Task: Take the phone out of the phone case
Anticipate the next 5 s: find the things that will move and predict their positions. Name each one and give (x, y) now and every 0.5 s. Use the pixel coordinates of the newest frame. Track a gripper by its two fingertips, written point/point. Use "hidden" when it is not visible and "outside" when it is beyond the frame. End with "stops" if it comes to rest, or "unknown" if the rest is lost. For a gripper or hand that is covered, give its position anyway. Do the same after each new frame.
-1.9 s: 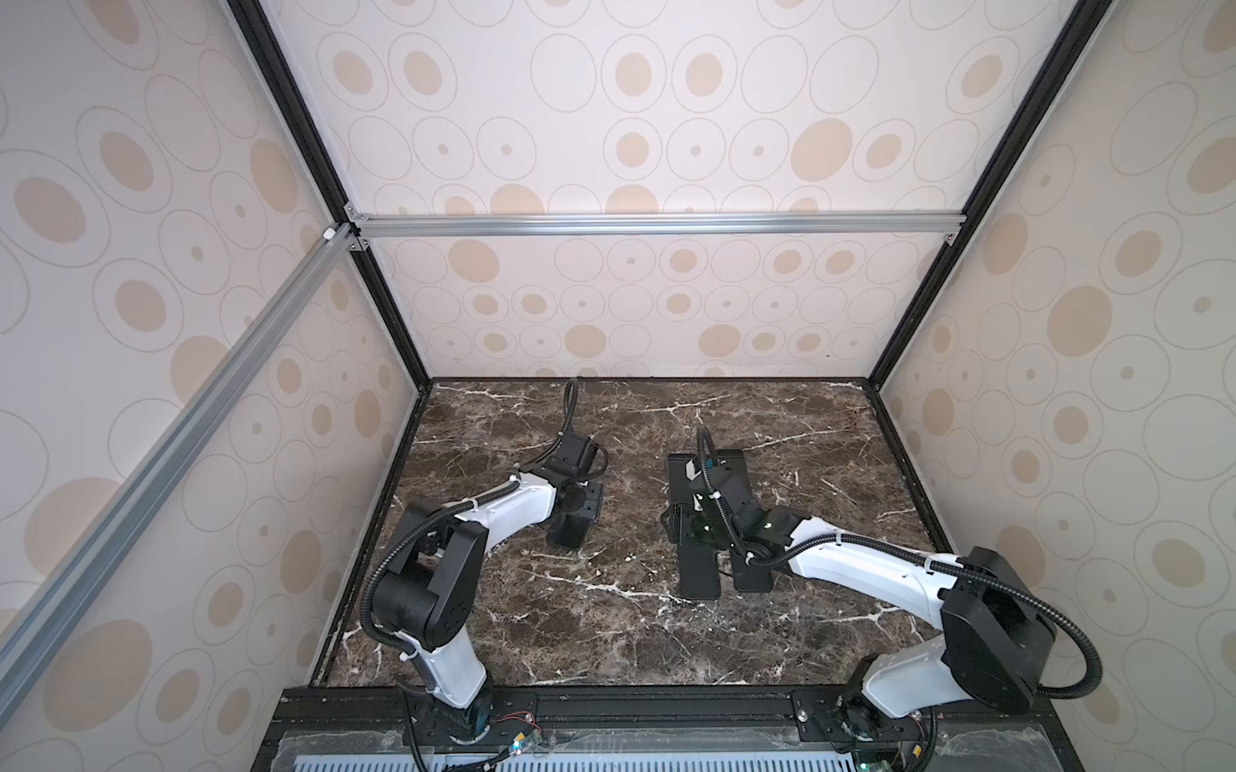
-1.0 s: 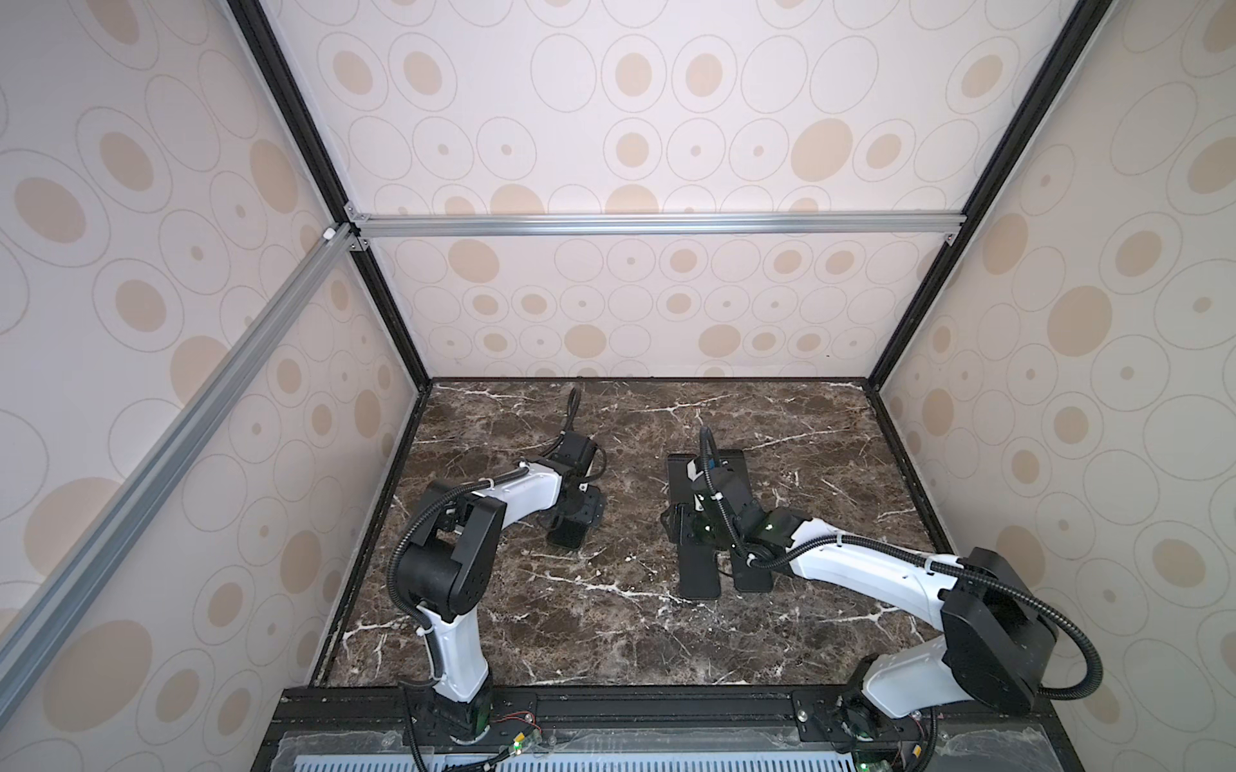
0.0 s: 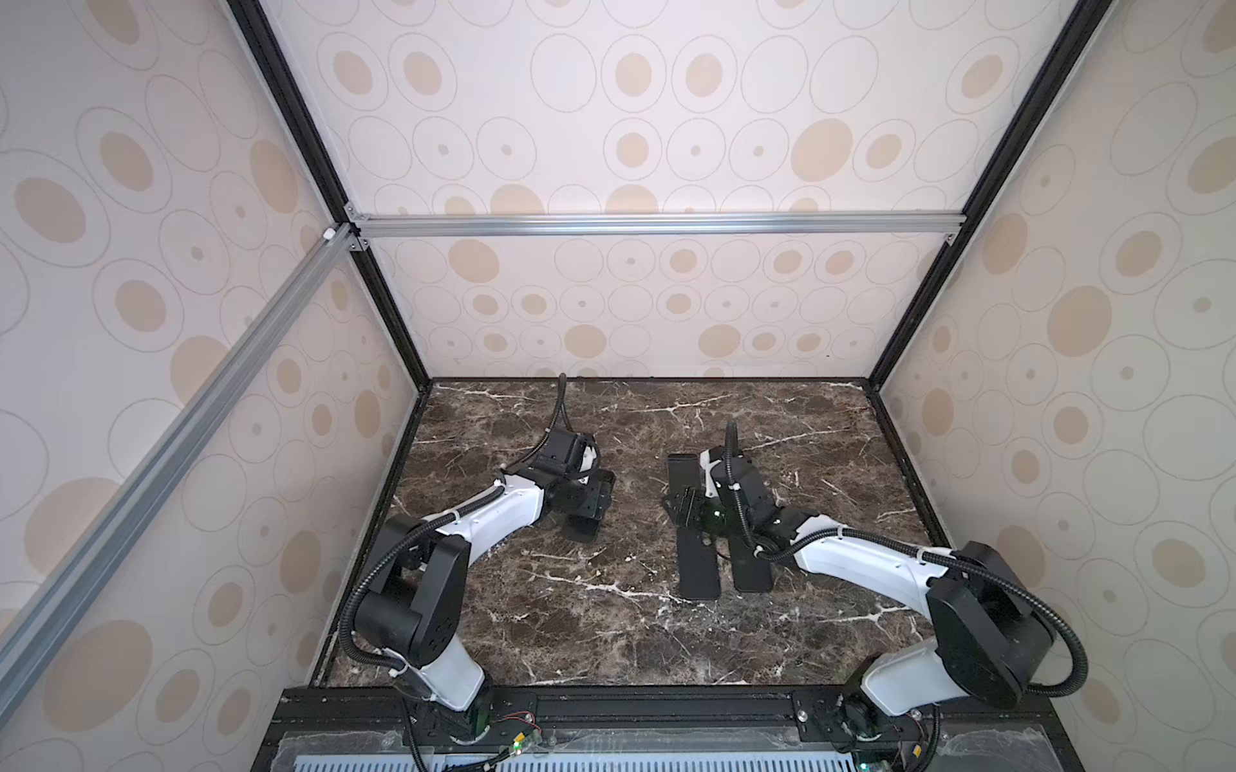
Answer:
black phone in dark case: (589, 502) (610, 510) (620, 511) (632, 504) (653, 487) (672, 468) (675, 472) (680, 473) (682, 472) (682, 474) (680, 451)
robot's left gripper: (580, 498)/(611, 502) (607, 506)/(636, 512) (617, 502)/(646, 509) (614, 498)/(649, 507) (599, 442)/(635, 446) (637, 444)/(655, 458) (664, 466)/(667, 477) (672, 472)/(672, 480) (675, 479)/(675, 484) (677, 480)/(677, 482) (679, 456)/(679, 457)
robot's right gripper: (665, 501)/(686, 507) (641, 492)/(661, 499) (633, 488)/(645, 494) (639, 490)/(642, 491) (675, 459)/(678, 459) (687, 442)/(689, 442) (695, 448)/(695, 446) (697, 449)/(697, 447) (699, 448)/(699, 446) (698, 449)/(698, 447) (701, 434)/(703, 417)

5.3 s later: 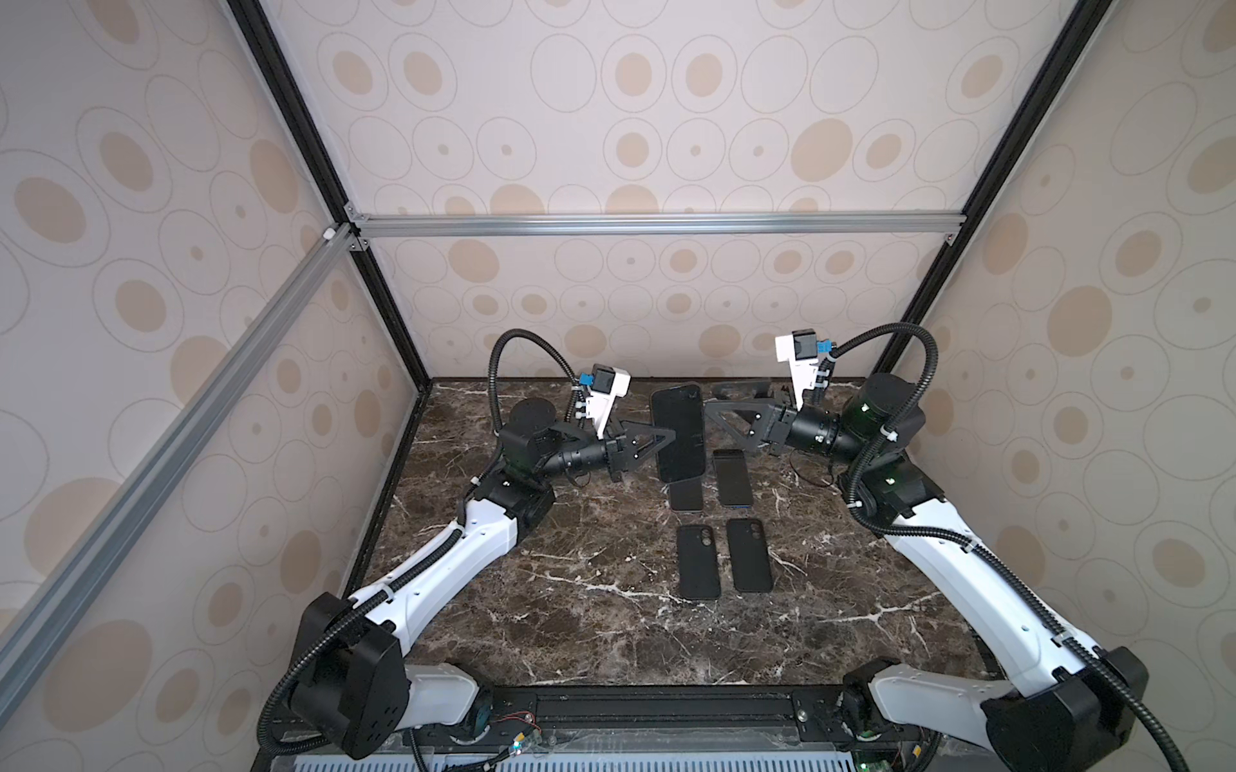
robot's right gripper: (708, 406)/(713, 390) (700, 371)/(701, 366) (688, 373)/(685, 369) (686, 373)/(685, 371) (685, 384)/(683, 383) (685, 384)/(685, 384) (694, 383)/(689, 381) (692, 386)/(686, 383) stops

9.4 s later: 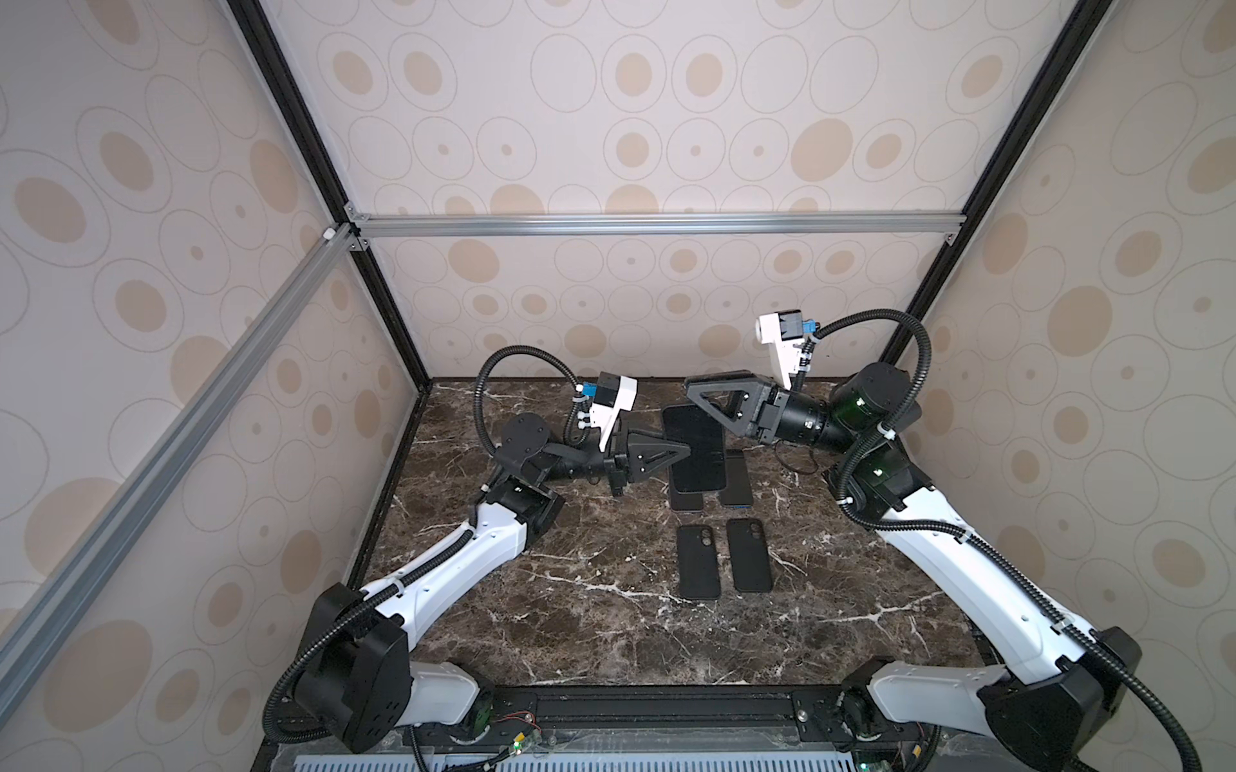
black phone in dark case: (693, 448) (695, 450) (697, 452) (695, 454) (697, 455) (695, 455) (693, 455) (691, 448) (689, 433) stops
robot's right gripper: (689, 390)/(687, 384) (689, 388)/(688, 384) (690, 386)/(689, 384) (691, 391)/(688, 389) (696, 390)/(694, 387) (695, 390)/(694, 389) (691, 388)/(689, 388) (690, 385)/(690, 385) (712, 380)/(710, 377) (704, 389)/(701, 383) (701, 372)/(696, 366)

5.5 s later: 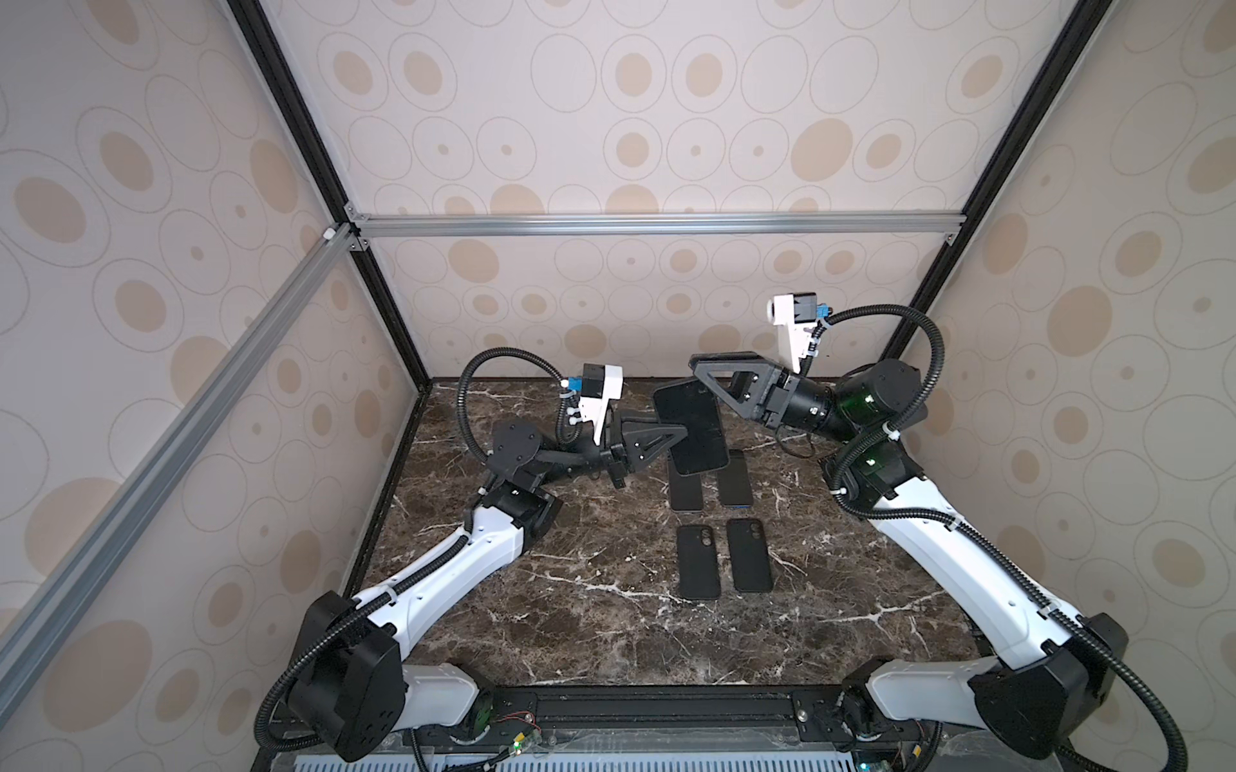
black phone in dark case: (691, 427) (690, 429) (689, 434) (686, 436) (685, 437) (684, 438) (684, 438) (685, 448) (673, 422) (655, 378) (631, 361)
robot's left gripper: (685, 432)/(685, 435) (685, 431)/(685, 434) (684, 436)/(685, 439) (683, 443)/(683, 446) (681, 444)/(681, 447) (681, 447)/(682, 451) (681, 447)/(682, 451) (680, 451)/(681, 454) (675, 437)/(676, 441) (653, 388)/(655, 390) (629, 369)/(630, 369)
robot's right gripper: (696, 368)/(692, 363) (694, 365)/(692, 363) (694, 368)/(692, 367) (691, 373)/(689, 373) (686, 374)/(684, 375) (683, 378)/(682, 379) (681, 376)/(679, 377) (676, 377)/(675, 380) (680, 410)/(680, 416) (727, 394)/(733, 400) (698, 387)/(699, 385)

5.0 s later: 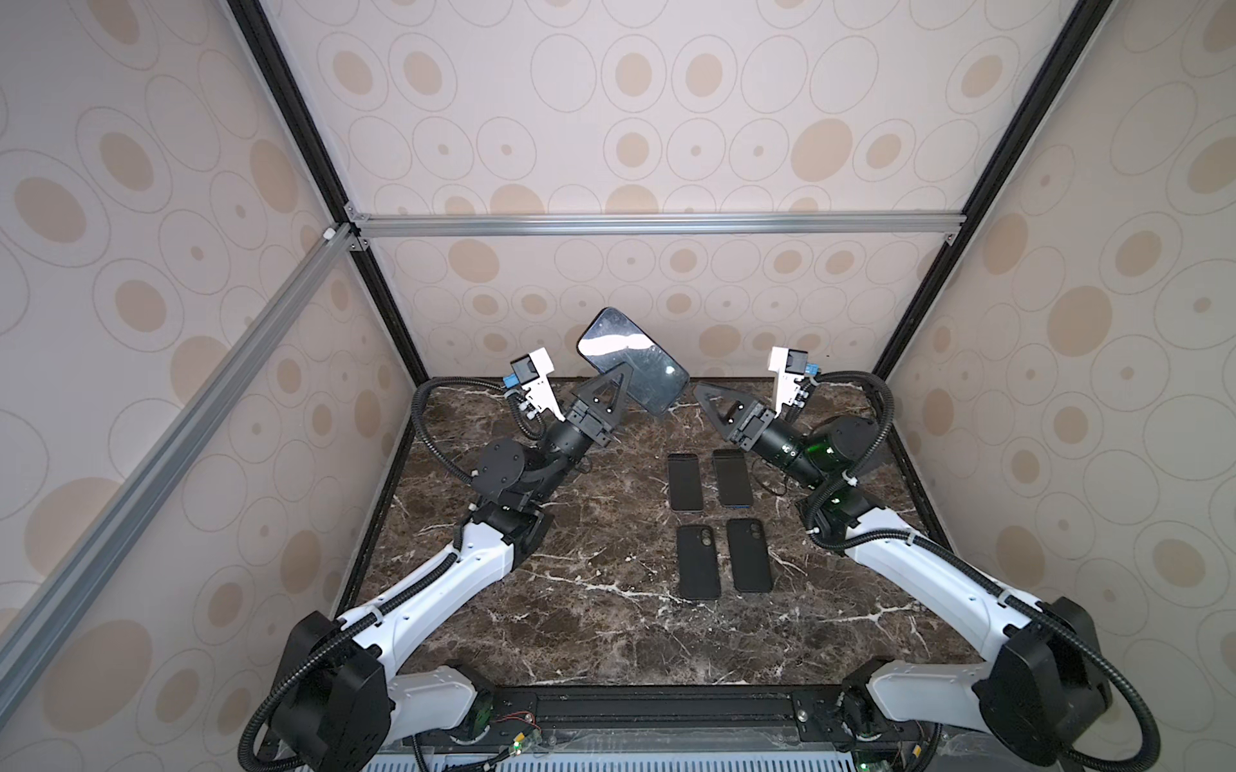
black phone in dark case: (631, 361) (630, 357) (639, 359) (660, 360) (680, 369) (684, 377) (691, 377) (691, 374) (688, 375) stops
robot's left gripper: (629, 369)/(630, 369) (627, 365)/(627, 365) (623, 365)/(624, 365) (634, 365)/(640, 368) (651, 370)/(654, 374) (655, 373)/(657, 377) (658, 376)/(658, 377) (657, 375)/(657, 377) (655, 377)/(655, 379) stops
robot's right gripper: (698, 387)/(699, 385) (662, 387)/(659, 383) (654, 389)/(654, 388) (687, 386)/(687, 385) (711, 393)/(711, 392) (721, 399)/(720, 398) (726, 400)/(726, 398) (753, 369)/(747, 359) (744, 344)/(735, 340) (740, 353)/(732, 350) (739, 353)/(737, 352)

